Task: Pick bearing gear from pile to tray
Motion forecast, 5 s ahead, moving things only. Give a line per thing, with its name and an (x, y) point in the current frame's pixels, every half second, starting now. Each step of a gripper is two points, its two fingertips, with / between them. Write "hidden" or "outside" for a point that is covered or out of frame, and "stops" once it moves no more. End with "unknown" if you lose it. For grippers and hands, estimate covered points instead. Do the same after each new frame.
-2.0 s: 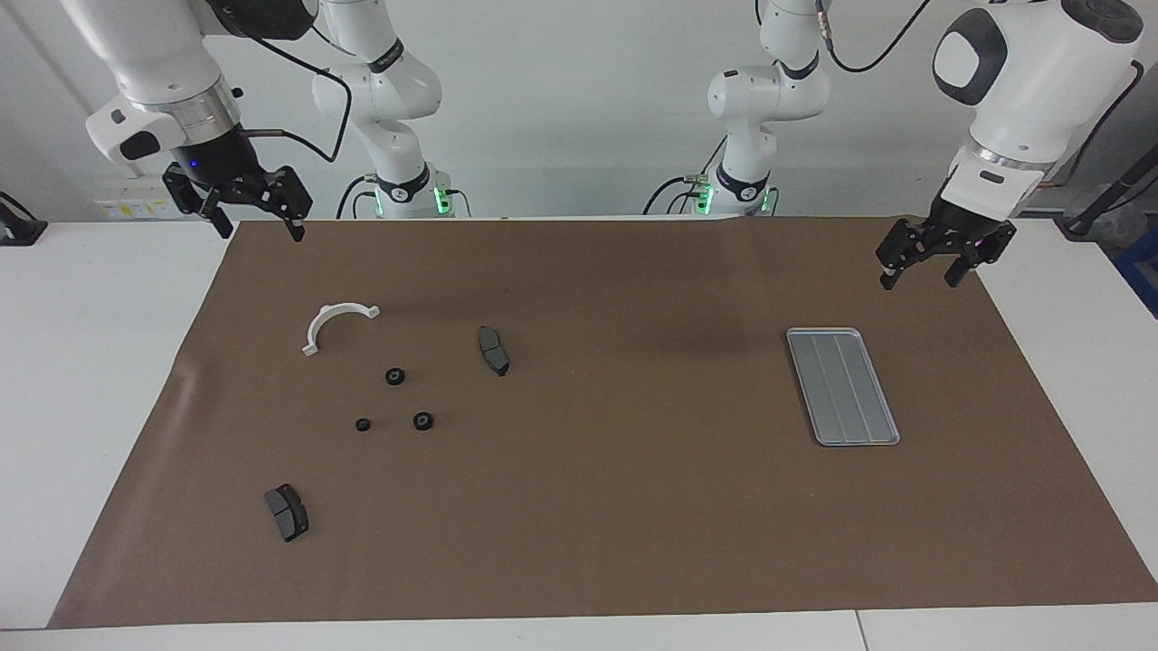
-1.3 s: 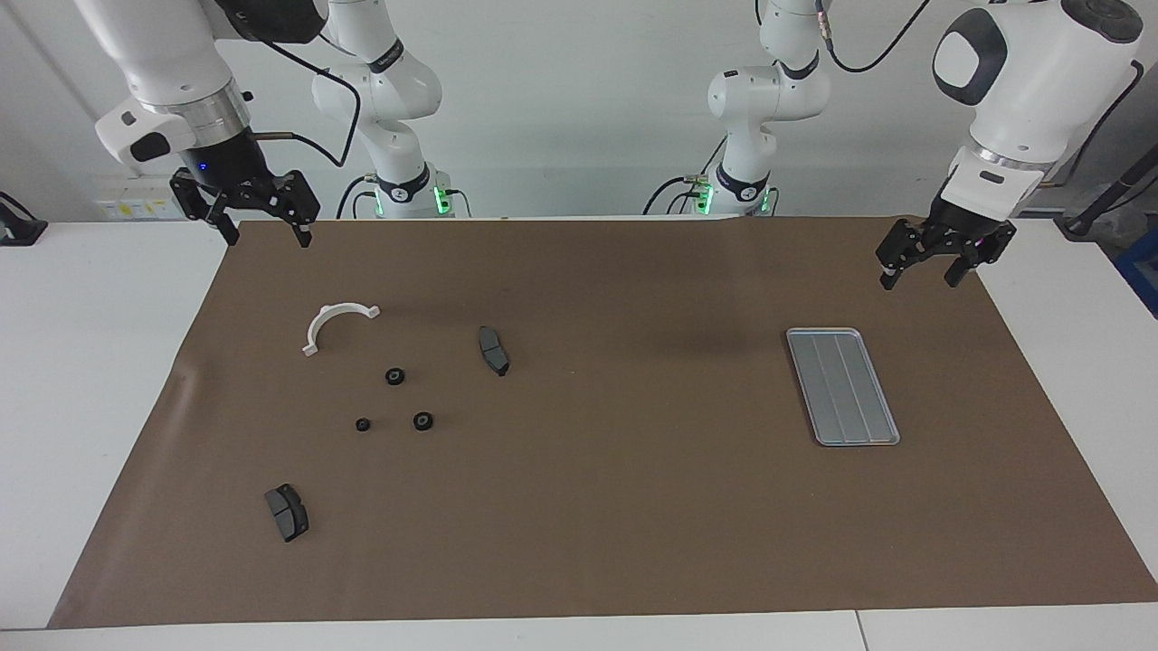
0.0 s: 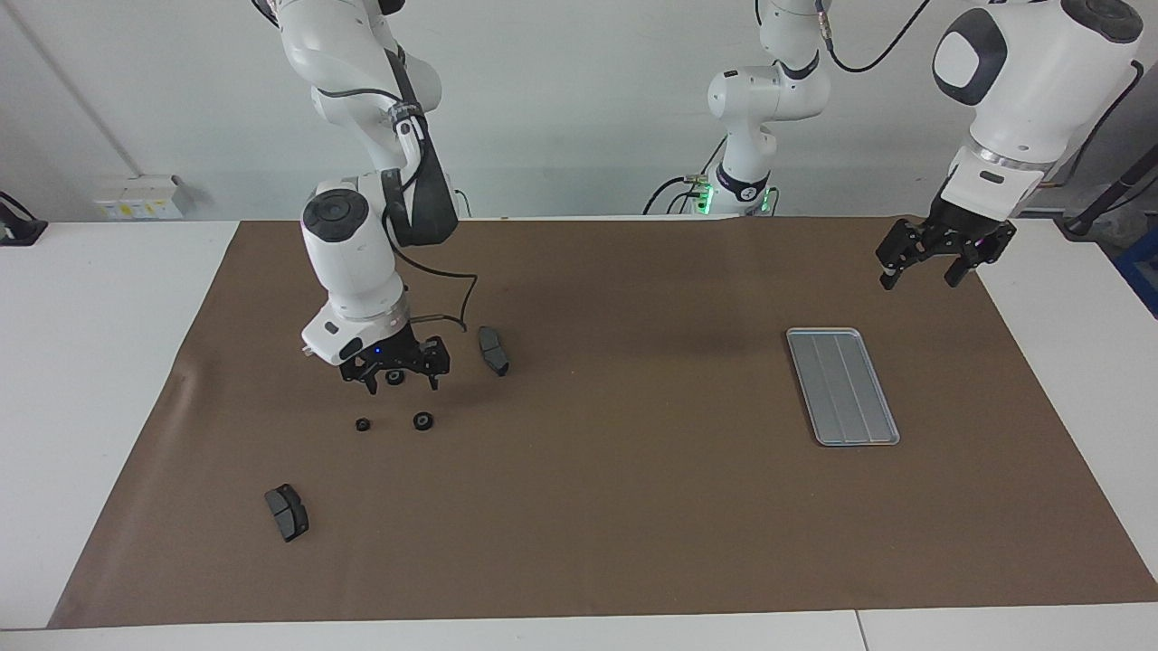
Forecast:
black bearing gear: (423, 421) (423, 421) (423, 421) (423, 421) (423, 421) (422, 421) (427, 413) (479, 391) (559, 370) (618, 370) (625, 374)
robot's right gripper: (374, 390)/(431, 386) (390, 415)/(443, 411) (396, 423)/(444, 419) (403, 424)/(441, 421) (409, 424)/(436, 422) (413, 424)/(432, 422) (412, 413)/(432, 412) (468, 395)/(488, 395) (551, 367)/(570, 368) (617, 373)/(636, 374) (615, 377)/(633, 378)

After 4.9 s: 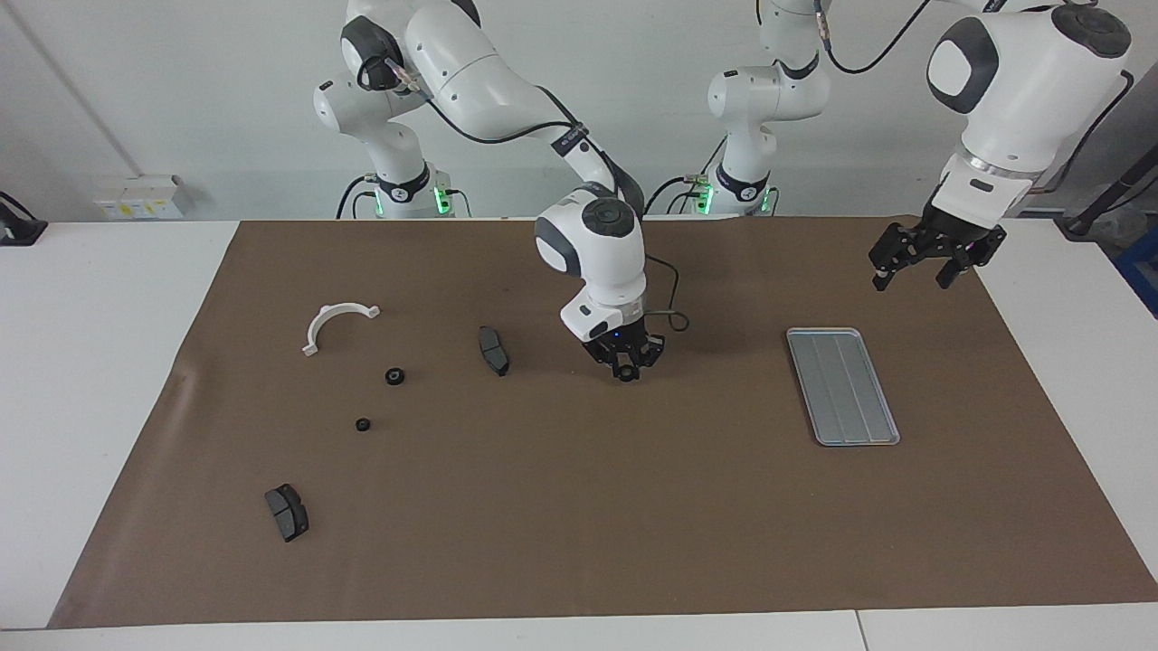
robot's left gripper: (883, 286)/(942, 282) (872, 288)/(931, 285) (833, 298)/(891, 295) (756, 325)/(813, 321) (698, 345)/(754, 340) (655, 376)/(708, 369) (614, 392)/(664, 383) (612, 386)/(657, 378) (609, 383)/(652, 376) stops
robot's right gripper: (617, 376)/(635, 377) (606, 376)/(637, 379) (562, 378)/(613, 384) (455, 399)/(511, 401) (369, 408)/(423, 399) (374, 385)/(424, 375) (371, 383)/(417, 372) (376, 382)/(413, 374) (378, 380)/(412, 373) (387, 379)/(405, 374) (387, 377)/(406, 373)

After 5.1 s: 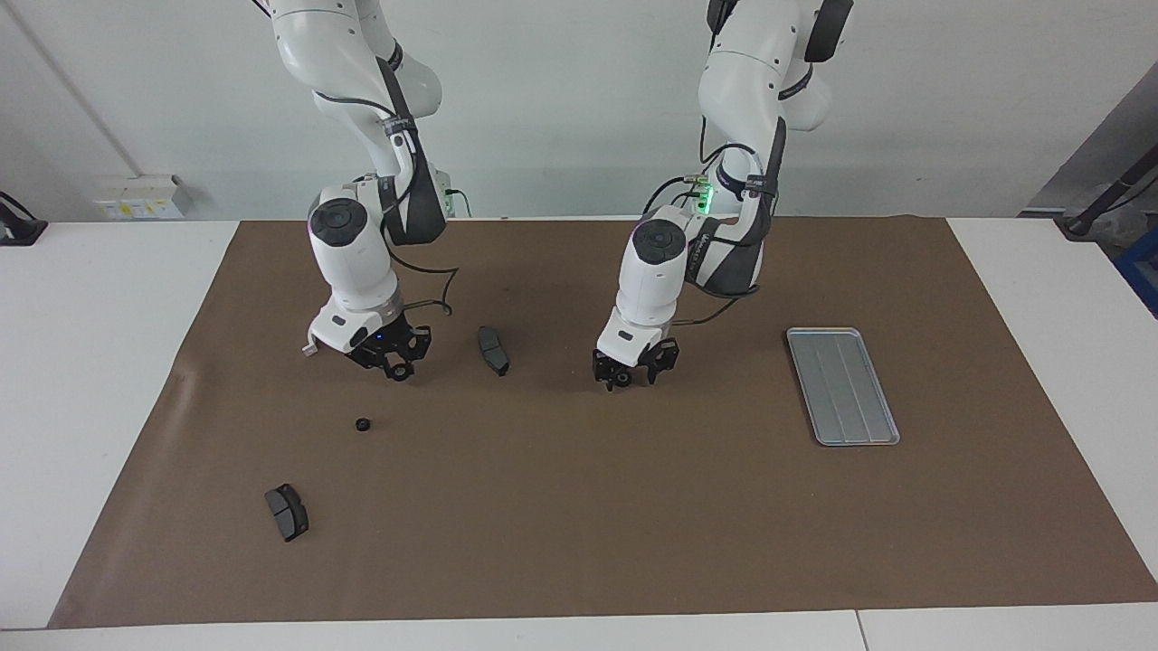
black bearing gear: (622, 378) (622, 378) (622, 378) (624, 379) (624, 380) (634, 380) (693, 391) (794, 394) (845, 383) stops
black bearing gear: (398, 371) (406, 368) (409, 367) (407, 367) (407, 367) (420, 366) (474, 363) (550, 366) (595, 376) (605, 385) (610, 389)
robot's left gripper: (609, 388)/(647, 382) (610, 389)/(646, 383) (609, 388)/(640, 383) (613, 388)/(635, 384) (616, 388)/(633, 385) (623, 382)/(640, 379) (687, 403)/(704, 398) (800, 404)/(818, 401) (856, 392)/(874, 392) (848, 387)/(866, 388) (839, 384)/(856, 385)
robot's right gripper: (390, 374)/(409, 371) (398, 371)/(417, 368) (399, 370)/(418, 367) (398, 370)/(417, 368) (397, 371)/(416, 368) (403, 370)/(422, 367) (463, 365)/(482, 363) (545, 366)/(564, 365) (593, 381)/(611, 380) (595, 386)/(624, 385) (566, 387)/(616, 386)

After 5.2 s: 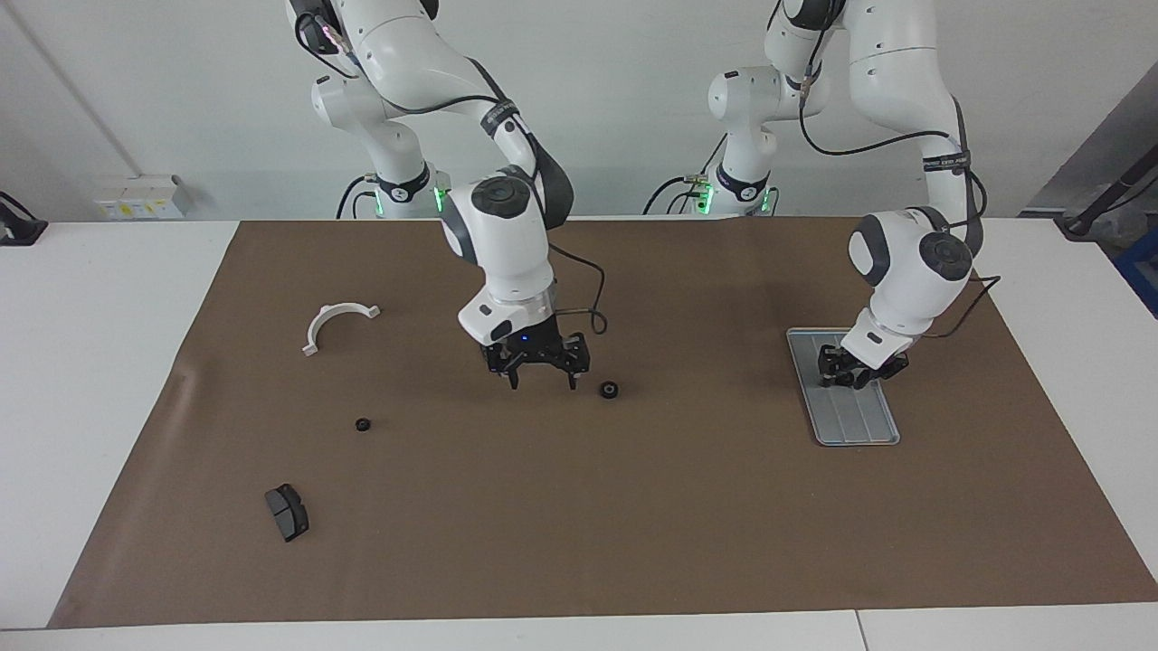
black bearing gear: (610, 389) (610, 389) (610, 389) (610, 389) (610, 389) (610, 389) (609, 389) (608, 389) (621, 396) (677, 411) (776, 418)
small black bearing gear: (362, 425) (362, 425) (362, 425) (362, 425) (362, 425) (362, 425) (364, 424) (386, 415) (429, 403) (492, 388) (566, 373)
robot's left gripper: (830, 383)/(860, 385) (820, 382)/(862, 385) (739, 385)/(778, 382) (654, 383)/(689, 377) (610, 397)/(644, 391) (600, 397)/(634, 392) (587, 396)/(620, 391) (597, 396)/(615, 393) (598, 397)/(616, 394) (667, 420)/(685, 416) (774, 425)/(794, 422)
robot's right gripper: (517, 387)/(570, 387) (389, 416)/(446, 409) (322, 426)/(378, 411) (335, 433)/(379, 420) (340, 432)/(374, 422) (348, 431)/(371, 424) (356, 429)/(369, 425) (378, 416)/(391, 413) (420, 406)/(434, 405) (476, 392)/(489, 392) (560, 376)/(572, 376)

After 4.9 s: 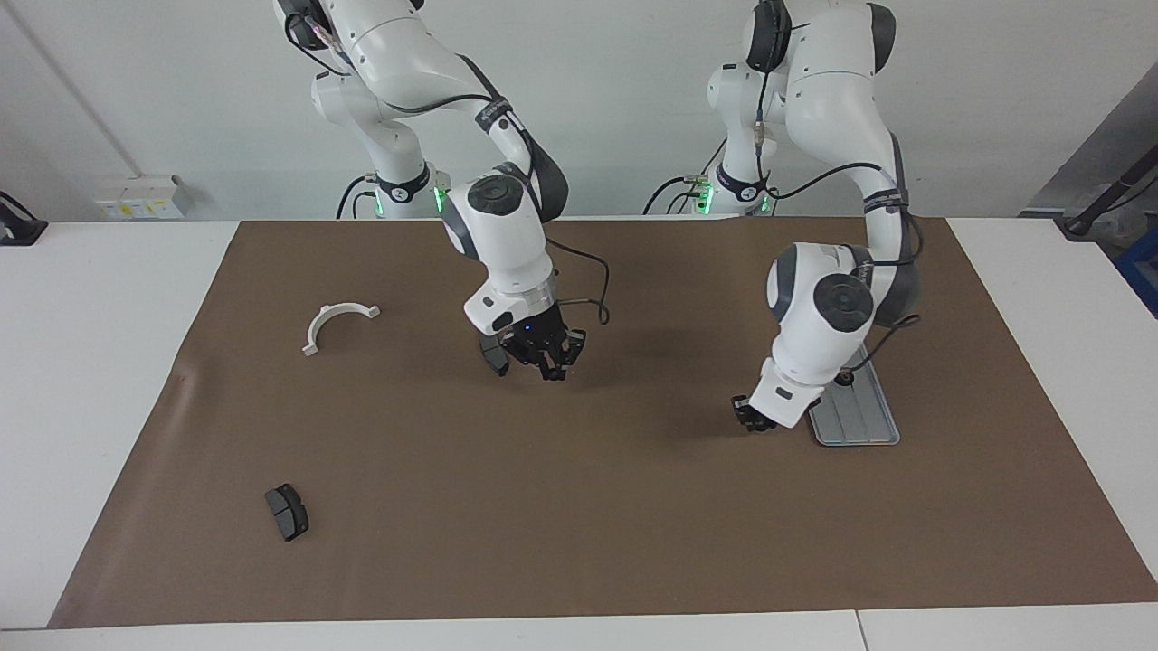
black bearing gear: (751, 421) (825, 397) (850, 376) (857, 362) (847, 358) (832, 361) stops
small black bearing gear: (554, 374) (585, 378) (592, 383) stops
robot's left gripper: (747, 428)/(766, 424) (828, 406)/(848, 406) (858, 373)/(877, 376) (855, 366)/(874, 369) (848, 365)/(866, 368) (824, 364)/(843, 368) (827, 359)/(868, 366) (768, 362)/(807, 361) (670, 356)/(705, 349) (605, 372)/(636, 366) (587, 383)/(617, 377)
robot's right gripper: (543, 379)/(556, 379) (586, 382)/(598, 382) (575, 387)/(607, 387) (495, 414)/(549, 417) (400, 408)/(460, 414) (346, 380)/(410, 390) (250, 303)/(319, 312) (223, 249)/(290, 258) (218, 229)/(286, 239) (231, 222)/(296, 230) (235, 223)/(300, 230)

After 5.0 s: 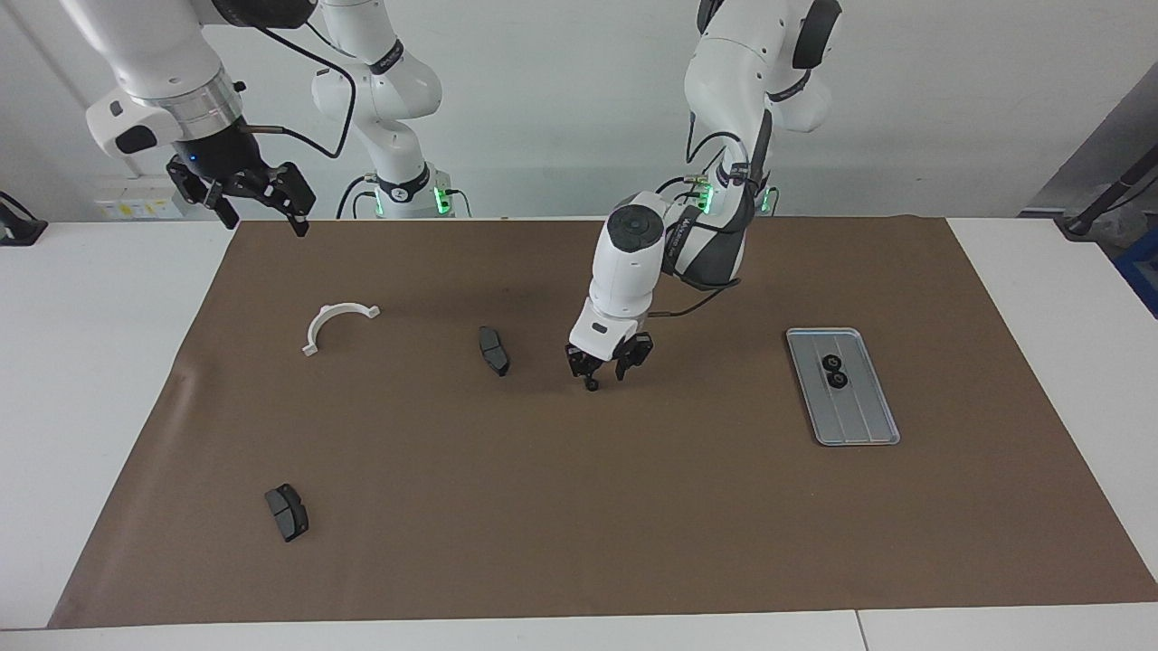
small black bearing gear: (592, 385) (592, 385) (592, 385) (592, 385) (592, 385) (592, 385) (592, 385) (594, 387) (597, 389) (658, 405) (720, 418)
robot's left gripper: (587, 383)/(617, 378) (580, 389)/(609, 383) (572, 390)/(600, 384) (575, 390)/(601, 385) (581, 389)/(599, 385) (586, 388)/(598, 386) (586, 388)/(599, 386) (586, 388)/(598, 386) (589, 391)/(601, 389) (640, 410)/(652, 407) (744, 419)/(757, 418)

